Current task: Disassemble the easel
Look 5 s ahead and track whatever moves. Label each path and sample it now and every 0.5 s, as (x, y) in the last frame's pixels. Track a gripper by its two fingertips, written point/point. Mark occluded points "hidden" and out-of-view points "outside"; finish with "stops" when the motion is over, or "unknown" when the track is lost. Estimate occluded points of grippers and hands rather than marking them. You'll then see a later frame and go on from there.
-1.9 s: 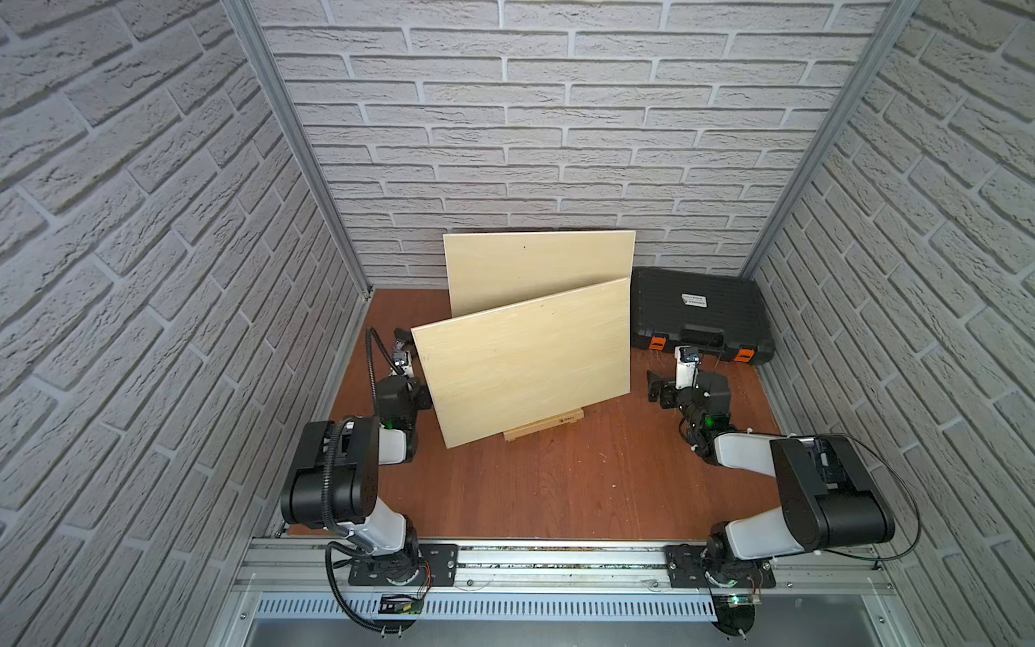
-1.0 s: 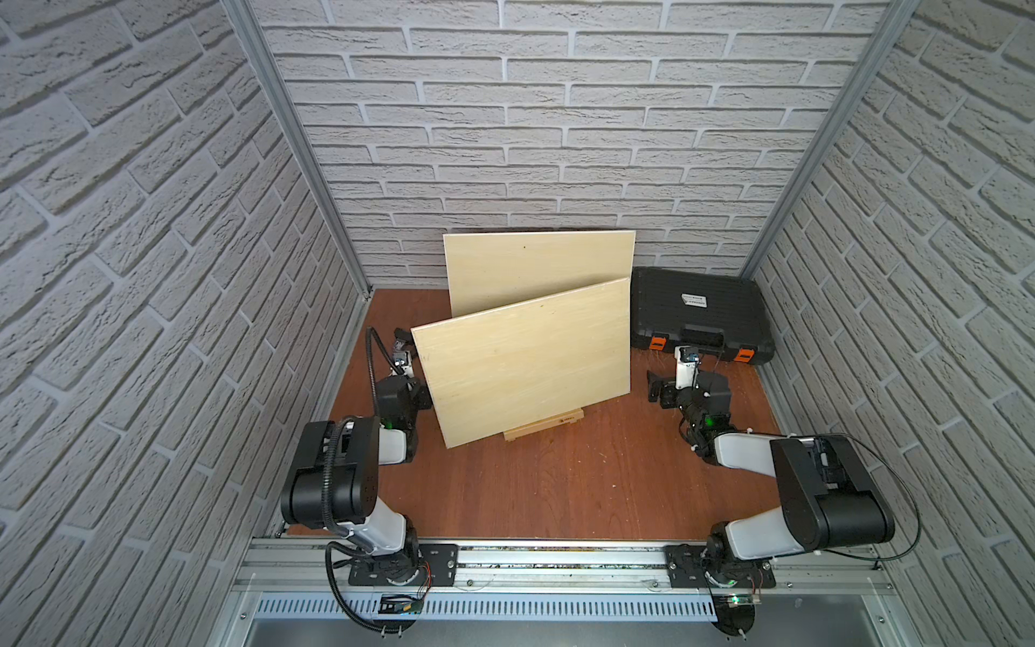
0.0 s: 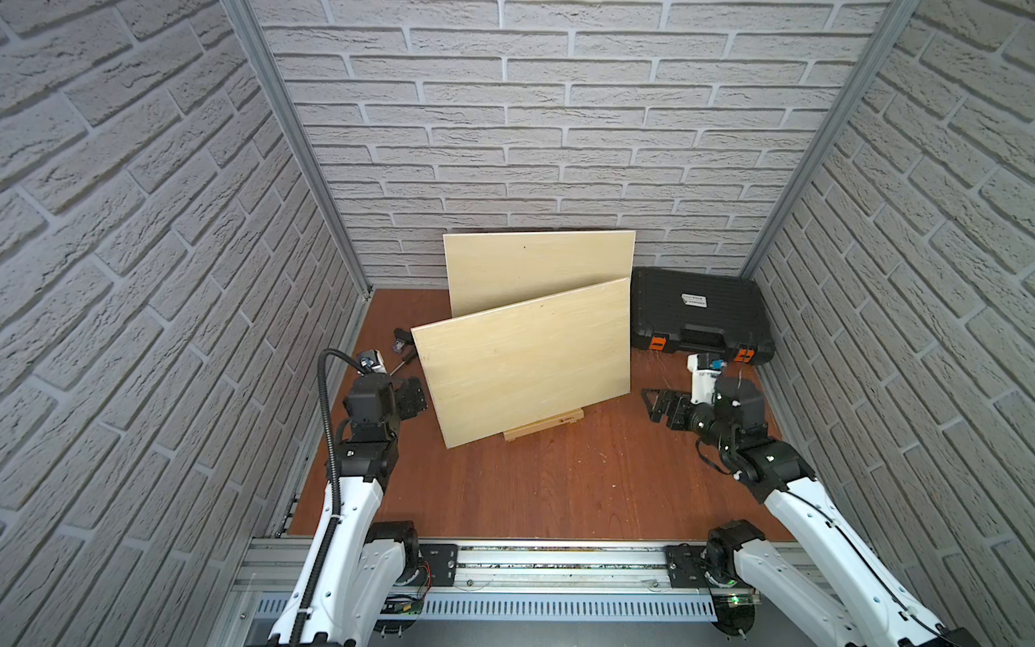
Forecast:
robot's left gripper: (368, 392)/(412, 379) (397, 401)/(439, 396) (427, 380)/(460, 383) (450, 369)/(477, 377) (467, 366)/(490, 378) (445, 361)/(468, 372) (462, 369)/(468, 373) (471, 373)/(473, 376) stops
robot's right gripper: (643, 391)/(678, 395) (591, 428)/(623, 427) (568, 429)/(599, 428) (562, 427)/(592, 426) (559, 427)/(590, 427) (562, 418)/(592, 420) (565, 414)/(593, 416) (570, 401)/(598, 404) (603, 375)/(629, 385) (603, 387)/(620, 400) (602, 377)/(614, 388)

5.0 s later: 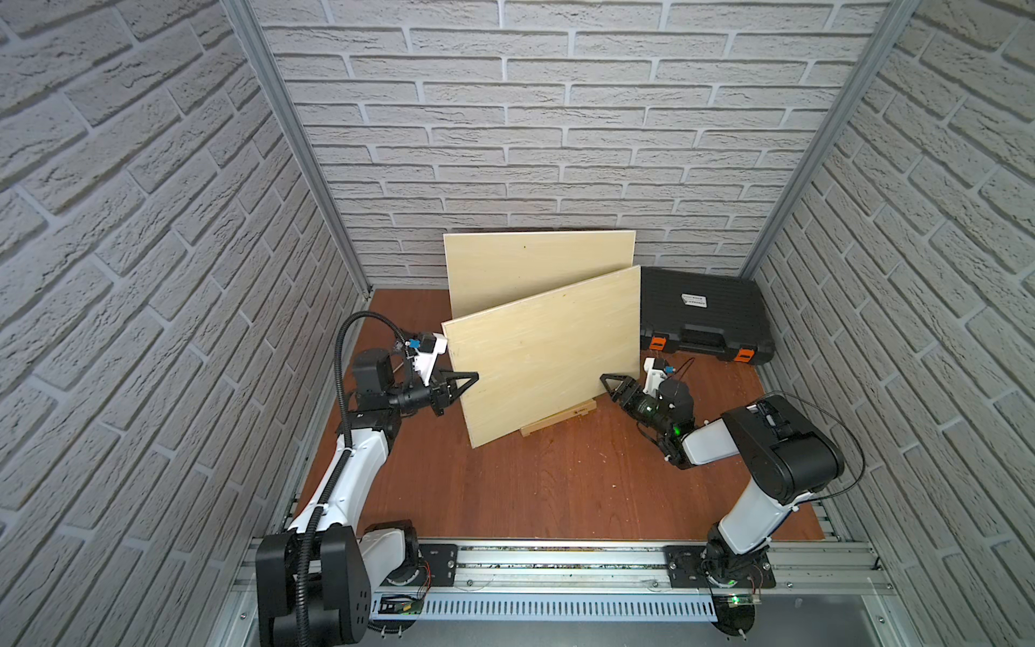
robot's right gripper: (602, 377)/(614, 388) (603, 376)/(613, 387) (605, 351)/(613, 358) (608, 361)/(616, 370) (615, 366)/(625, 380) (619, 363)/(627, 381) (617, 353)/(624, 372) (615, 349)/(622, 369) (613, 344)/(619, 364) stops

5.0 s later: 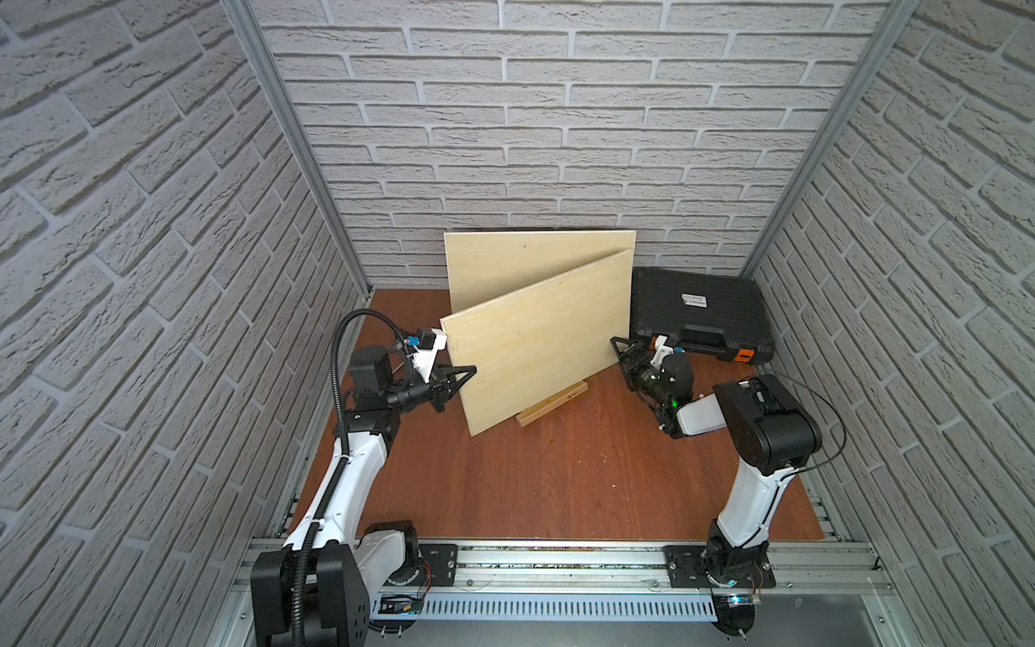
light plywood board: (542, 343) (545, 343) (545, 345) (542, 341) (538, 337) (536, 334) (535, 332) (534, 331) (528, 326) stops
small wooden easel: (543, 374) (543, 372) (543, 372) (542, 370) (540, 366) (537, 363) (535, 361) (535, 360) (531, 355) stops
robot's right gripper: (613, 338)/(619, 359) (635, 307)/(635, 321) (628, 338)/(631, 354) (614, 335)/(624, 349) (625, 319)/(639, 323) (616, 336)/(626, 341) (602, 352)/(607, 362) (582, 349)/(587, 359) (577, 339)/(582, 350) stops

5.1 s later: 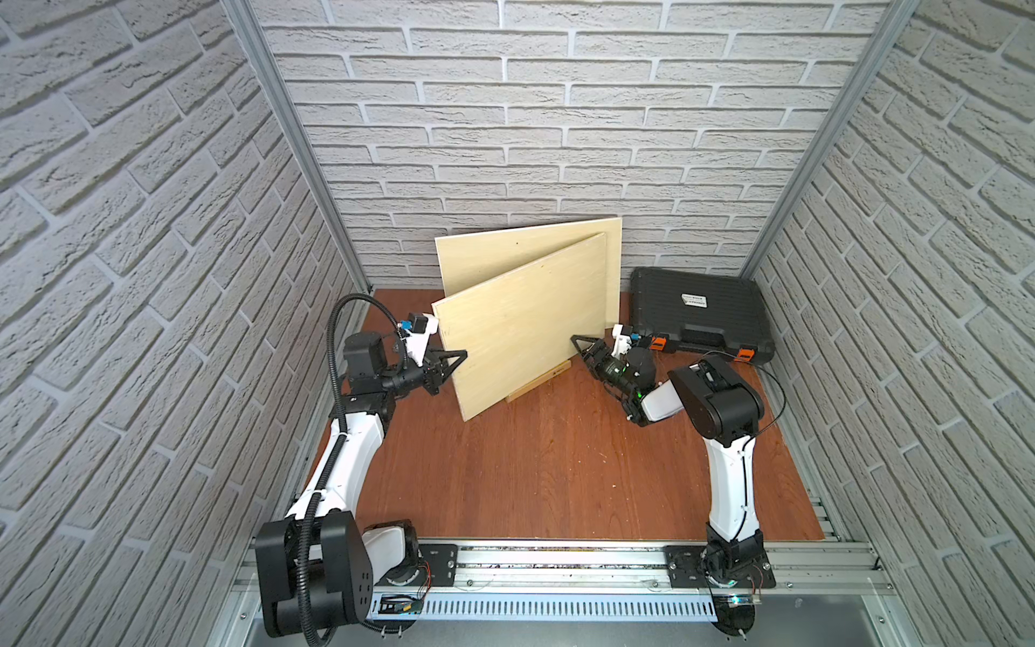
light plywood board: (524, 325) (518, 322) (519, 316) (545, 343) (571, 386) (577, 384) (603, 371) (612, 378) (604, 406) (611, 430) (650, 451)
robot's left gripper: (464, 354)/(466, 355) (462, 353)/(464, 354) (462, 351)/(464, 352) (480, 378)/(482, 379) (504, 410)/(506, 411) (509, 403)/(512, 404) (539, 380)/(541, 381) (533, 382)/(536, 383) (521, 403)/(524, 403) (521, 423)/(525, 423) (558, 440)/(563, 440)
robot's right gripper: (573, 337)/(580, 350) (564, 333)/(573, 345) (567, 323)/(575, 336) (596, 355)/(604, 368) (616, 388)/(624, 397) (637, 385)/(655, 391) (642, 411)/(672, 419) (658, 386)/(692, 400) (672, 364)/(695, 380) (671, 385)/(692, 402) (689, 376)/(718, 394)

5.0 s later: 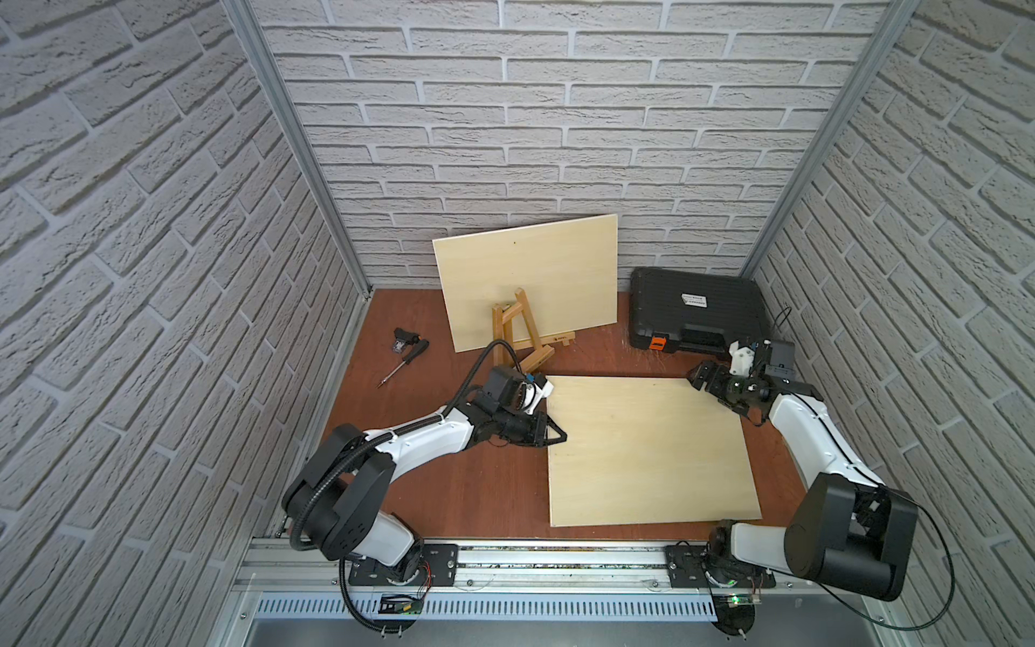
light plywood board: (650, 451) (680, 462) stops
small wooden easel: (519, 343) (519, 343) (519, 343) (519, 343) (519, 343) (519, 343) (519, 343) (508, 343) (501, 345) (511, 359) (514, 369)
robot's left gripper: (558, 440)/(563, 440) (590, 449)/(597, 449) (590, 449)/(598, 449) (568, 439)/(591, 438) (507, 429)/(533, 425) (445, 423)/(472, 412) (443, 424)/(470, 413) (442, 426)/(470, 415) (439, 425)/(467, 414) (429, 418)/(458, 408) (434, 396)/(458, 386)
robot's right gripper: (689, 376)/(718, 394) (678, 373)/(708, 388) (661, 387)/(692, 399) (646, 398)/(676, 408) (590, 389)/(619, 391) (534, 375)/(559, 381) (522, 364)/(542, 374) (523, 358)/(532, 365) (522, 352)/(526, 356) (534, 363)/(539, 367) (541, 375)/(545, 378)

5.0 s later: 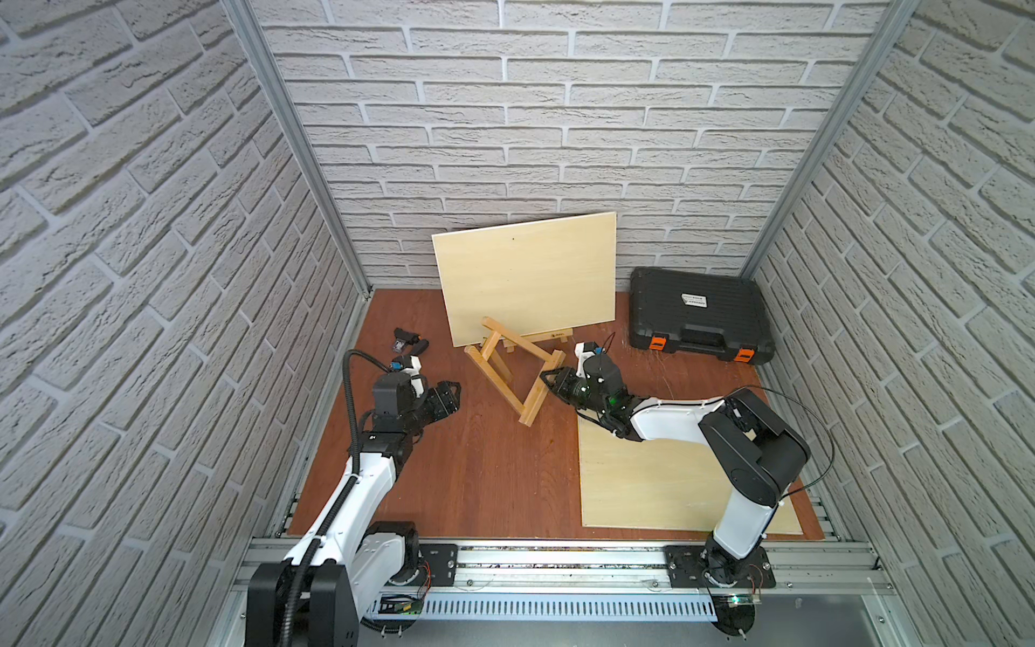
small wooden easel: (514, 369) (511, 387) (509, 416) (508, 446) (505, 447) (498, 455) (510, 428) (503, 426) (492, 432) (493, 439) (493, 445)
robot's left gripper: (434, 396)/(458, 386) (470, 380)/(486, 374) (490, 403)/(507, 400) (483, 435)/(501, 428) (453, 451)/(474, 438) (424, 465)/(448, 448) (403, 453)/(428, 435) (410, 444)/(435, 429) stops
robot's right gripper: (541, 375)/(545, 378) (534, 391)/(539, 394) (533, 416)/(538, 420) (541, 447)/(547, 451) (536, 448)/(542, 452) (530, 449)/(536, 452) (544, 431)/(550, 435) (539, 427)/(546, 431) (533, 424)/(541, 427) stops

